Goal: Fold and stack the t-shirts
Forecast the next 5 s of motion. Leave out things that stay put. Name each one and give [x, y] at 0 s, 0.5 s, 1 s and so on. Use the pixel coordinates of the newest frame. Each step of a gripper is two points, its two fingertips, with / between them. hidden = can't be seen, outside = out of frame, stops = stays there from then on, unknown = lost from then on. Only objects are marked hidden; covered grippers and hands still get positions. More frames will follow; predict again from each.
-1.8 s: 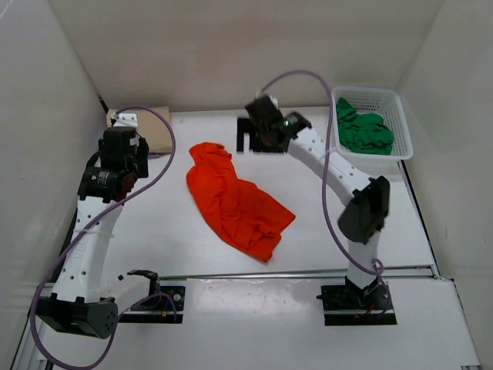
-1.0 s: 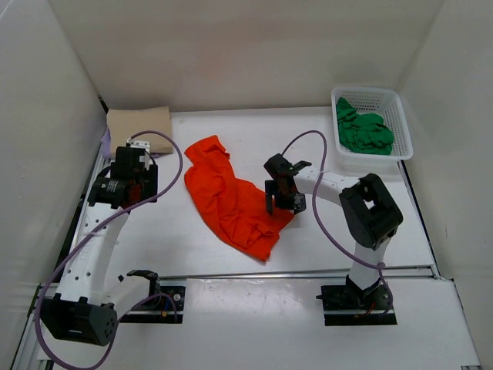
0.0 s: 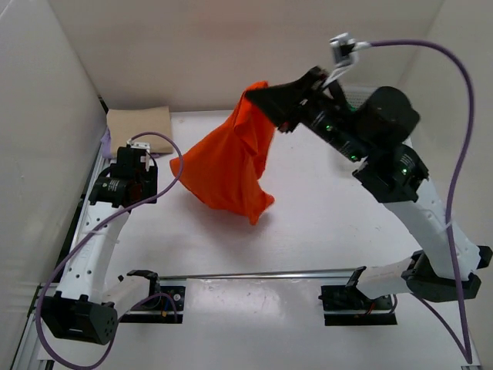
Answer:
orange t-shirt: [230, 160] [248, 198] [254, 204] [259, 206] [262, 204] [263, 202] [286, 191] [294, 167] [280, 172] [265, 167] [259, 109]
robot's left gripper: [122, 194]/[148, 195] [127, 178]/[154, 180] [211, 199]/[228, 210] [255, 240]/[266, 253] [259, 243]/[271, 254] [266, 233]/[267, 234] [241, 207]/[242, 208] [158, 128]/[160, 128] [113, 113]/[115, 113] [166, 87]/[168, 87] [138, 87]/[140, 87]
robot's right gripper: [243, 92]/[243, 92] [251, 98]/[251, 98] [304, 132]/[304, 132] [326, 156]/[326, 156] [337, 160]/[337, 160] [338, 165]/[338, 165] [360, 162]/[360, 162] [427, 126]/[427, 126] [424, 125]/[424, 125] [352, 72]/[352, 72] [359, 89]/[359, 89]

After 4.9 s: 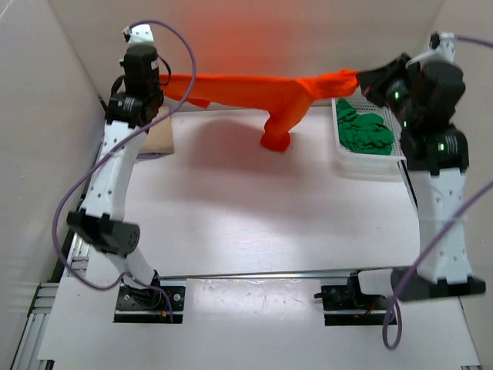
orange t-shirt: [262, 98] [243, 173] [239, 182] [250, 123] [265, 95] [256, 178] [251, 196] [251, 193] stops
robot's left gripper: [137, 79]/[139, 79] [142, 183]/[143, 183] [139, 229]/[141, 229] [147, 69]/[148, 69] [137, 75]/[139, 74] [153, 202]/[154, 202] [146, 238]/[148, 239] [158, 215]/[159, 215] [157, 204]/[159, 204] [149, 194]/[161, 196] [137, 213]/[160, 212]
robot's right gripper: [361, 72]/[361, 72] [322, 214]/[322, 214] [310, 234]/[310, 234] [347, 64]/[347, 64] [357, 93]/[357, 93] [328, 225]/[328, 225] [324, 247]/[324, 247] [324, 222]/[324, 222] [320, 205]/[320, 205] [317, 194]/[323, 196] [318, 196]/[333, 202]

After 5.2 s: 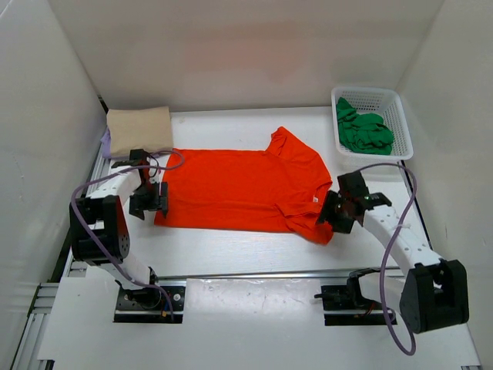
orange t-shirt: [251, 190] [249, 191] [239, 195] [231, 200] stops
robot's left gripper: [144, 218]/[166, 217] [159, 223]/[161, 222] [143, 226]/[145, 226] [130, 241]/[140, 241] [117, 186]/[138, 187] [219, 193]/[233, 207] [259, 219]/[269, 235] [268, 227]/[270, 231] [259, 212]/[260, 213] [240, 198]/[251, 208] [281, 209]/[292, 224]
robot's right gripper: [317, 222]/[332, 229] [320, 239]/[327, 242] [328, 232]/[328, 232] [317, 243]/[323, 246] [313, 243]/[320, 246] [311, 245]/[312, 245] [310, 245]/[311, 245] [311, 245]/[311, 245] [312, 246]/[312, 246] stops

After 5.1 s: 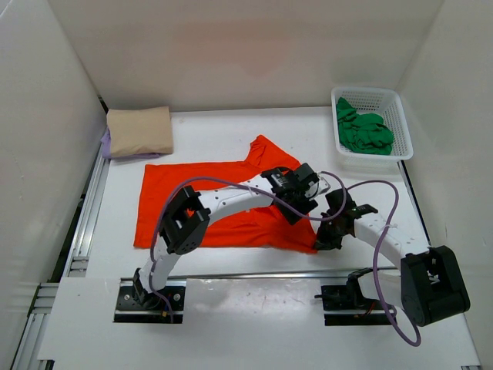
orange t-shirt: [229, 202] [229, 202] [230, 203] [232, 204] [232, 204] [232, 204] [232, 205] [229, 210] [230, 218] [232, 224] [232, 224]
robot's left gripper: [284, 206]/[295, 221] [283, 208]/[286, 212] [285, 190]/[290, 196] [259, 163]/[275, 177] [140, 194]/[167, 199] [120, 249]/[148, 245] [137, 244]/[157, 239] [141, 245]/[142, 244] [128, 266]/[142, 264] [102, 216]/[130, 209] [127, 194]/[150, 187]
robot's right gripper: [315, 248]/[315, 248] [315, 249]/[315, 249] [316, 250]/[316, 250] [318, 251]/[318, 251] [312, 247]/[328, 253] [311, 248]/[326, 254] [312, 251]/[318, 254] [317, 252]/[317, 252] [319, 264]/[324, 269] [305, 200]/[322, 205] [268, 163]/[283, 165]

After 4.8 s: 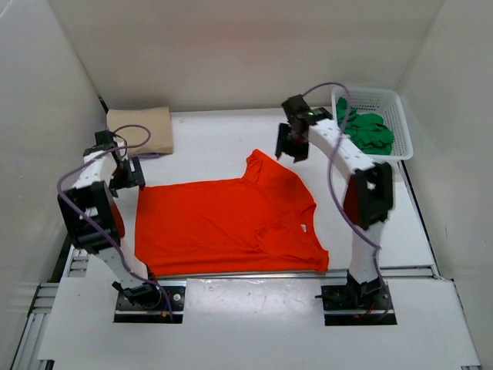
orange t-shirt: [232, 224] [232, 224] [232, 224] [231, 234] [232, 240] [228, 231] [230, 238] [232, 241] stops
robot's left gripper: [118, 196]/[142, 189] [134, 192]/[150, 187] [145, 193]/[146, 192] [134, 194]/[135, 194] [135, 215]/[136, 215] [132, 189]/[133, 189] [135, 207]/[136, 207] [138, 226]/[141, 226] [127, 226]/[142, 223] [195, 199]/[207, 205] [223, 218]/[231, 225]
robot's right gripper: [278, 158]/[294, 161] [268, 164]/[279, 166] [278, 174]/[278, 174] [297, 198]/[297, 198] [299, 226]/[299, 226] [292, 189]/[292, 189] [301, 218]/[301, 218] [300, 233]/[300, 233] stops

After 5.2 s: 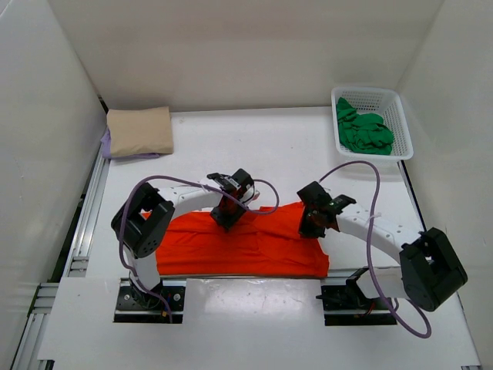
robot's left gripper: [220, 224]/[228, 231] [226, 224]/[236, 235] [259, 200]/[269, 209] [260, 206]/[265, 210] [263, 207]/[264, 208] [263, 204]/[264, 204] [253, 230]/[253, 231] [250, 245]/[250, 246] [240, 252]/[245, 257] [196, 212]/[204, 216] [149, 224]/[158, 225]
robot's right gripper: [302, 235]/[302, 235] [304, 222]/[314, 225] [306, 216]/[312, 219] [303, 215]/[308, 216] [300, 212]/[306, 214] [303, 207]/[303, 207] [299, 240]/[299, 240] [295, 264]/[295, 264] [296, 268]/[302, 269] [289, 245]/[289, 245] [294, 216]/[294, 216]

